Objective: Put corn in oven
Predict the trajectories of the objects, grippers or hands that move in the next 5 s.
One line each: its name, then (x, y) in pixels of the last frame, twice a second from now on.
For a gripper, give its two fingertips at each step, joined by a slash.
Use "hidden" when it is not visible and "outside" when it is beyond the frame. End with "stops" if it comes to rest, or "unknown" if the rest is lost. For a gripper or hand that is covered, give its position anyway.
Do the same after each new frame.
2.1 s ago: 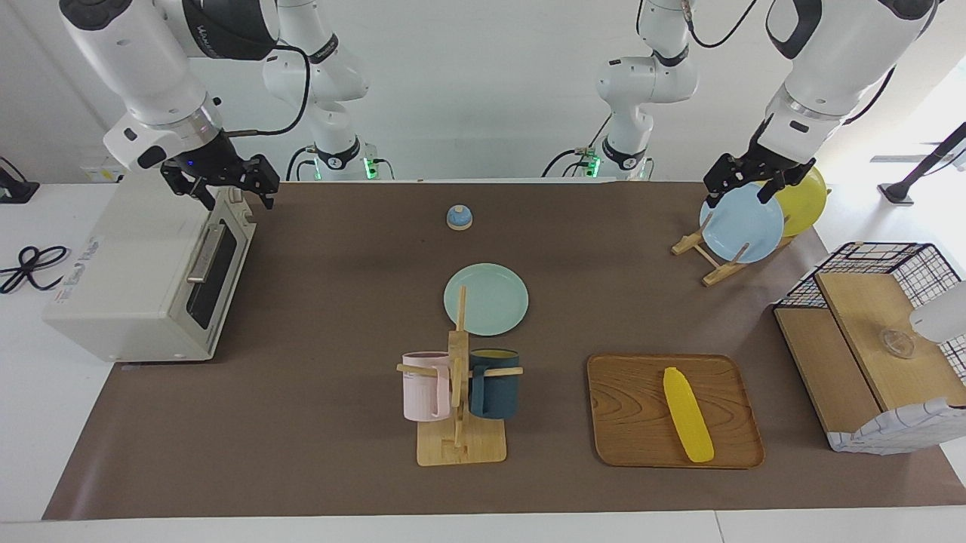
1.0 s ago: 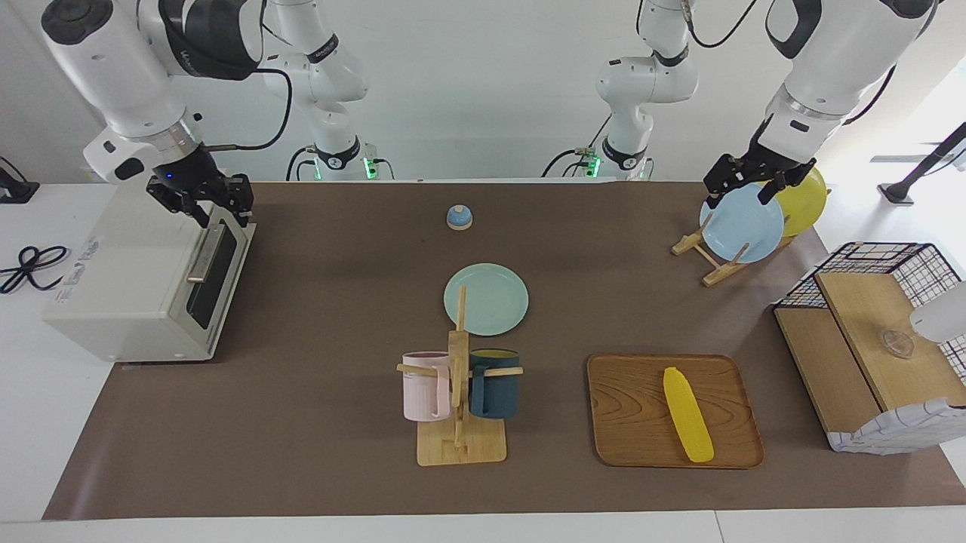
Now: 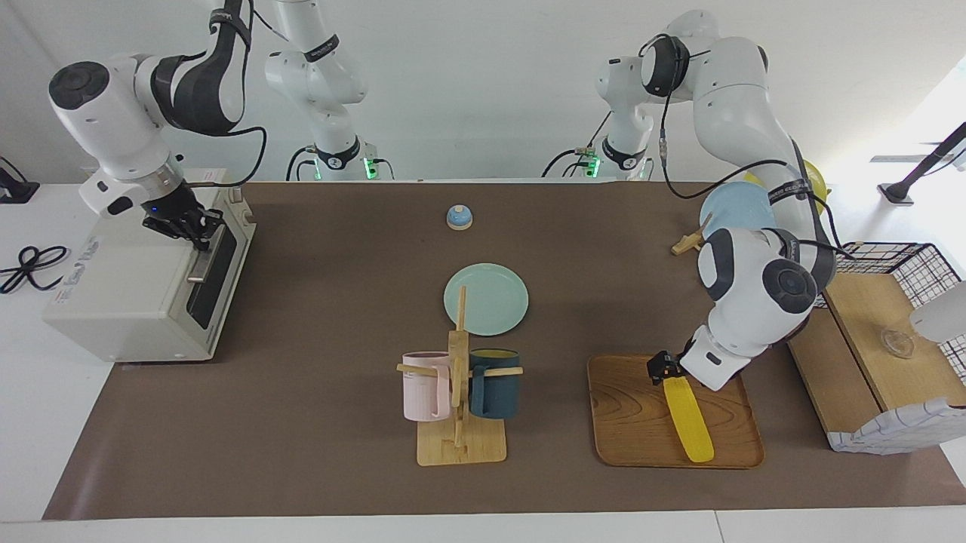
yellow corn cob: (688, 413) (688, 413) (687, 413) (682, 387) (639, 337) (564, 292) (489, 289) (486, 297) stops
oven door with glass window: (219, 276) (219, 276) (229, 277) (246, 283) (259, 291) stops
robot's left gripper: (660, 382)/(704, 382) (666, 412)/(710, 414) (672, 424)/(701, 425) (672, 404)/(698, 406) (603, 315)/(630, 316) (507, 293)/(532, 296) (472, 299)/(496, 302) (473, 305)/(496, 308) (488, 303)/(528, 306) (599, 285)/(643, 280) (678, 243)/(727, 240)
robot's right gripper: (203, 247)/(203, 247) (205, 250)/(206, 250) (240, 262)/(240, 262) (279, 288)/(280, 288) (299, 305)/(299, 305) (306, 314)/(306, 314) (320, 313)/(326, 312) (314, 301)/(359, 295) (318, 298)/(364, 292) (382, 281)/(427, 274) (495, 272)/(536, 271)

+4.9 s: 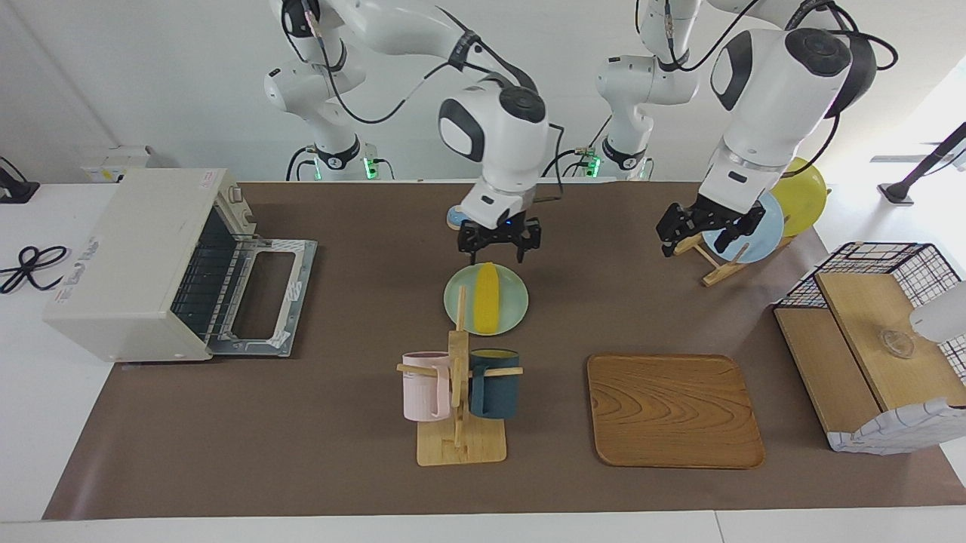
yellow corn cob: (486, 297) (486, 297) (486, 297) (484, 297) (476, 299) (425, 290) (279, 272) (249, 271) (209, 276) stops
light green plate: (486, 299) (486, 299) (486, 299) (483, 299) (474, 300) (421, 291) (280, 272) (250, 271) (215, 278) stops
robot's left gripper: (670, 254)/(718, 250) (707, 214)/(756, 211) (716, 220)/(764, 216) (715, 210)/(762, 205) stops
robot's right gripper: (472, 264)/(516, 262) (524, 295)/(561, 294) (521, 299)/(546, 299) (514, 298)/(530, 299) (503, 295)/(503, 295) (420, 283)/(421, 283) (324, 268)/(325, 268) (295, 266)/(296, 266) (256, 269)/(257, 269) (244, 274)/(254, 274) (256, 275)/(278, 273)

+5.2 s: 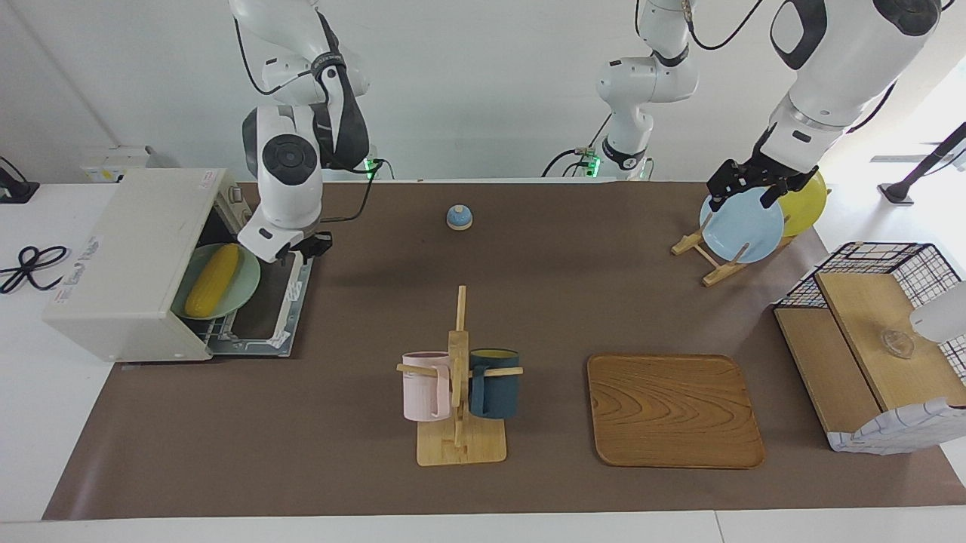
yellow corn cob: (213, 281) (213, 281) (213, 281) (211, 280) (202, 278) (187, 276) hidden hidden hidden hidden hidden
light green plate: (216, 281) (216, 281) (216, 281) (215, 280) (206, 278) (190, 278) hidden hidden hidden hidden hidden
oven door with glass window: (264, 296) (264, 296) (264, 296) (263, 294) (255, 288) (229, 277) (220, 276) stops
robot's right gripper: (283, 263)/(303, 261) (319, 270)/(319, 270) (317, 272)/(318, 272) (314, 271)/(314, 271) (300, 258)/(301, 258) (237, 240)/(238, 239) (205, 234)/(207, 234) (213, 216)/(245, 210) (222, 216)/(277, 208) (215, 214)/(270, 207) (213, 214)/(268, 207)

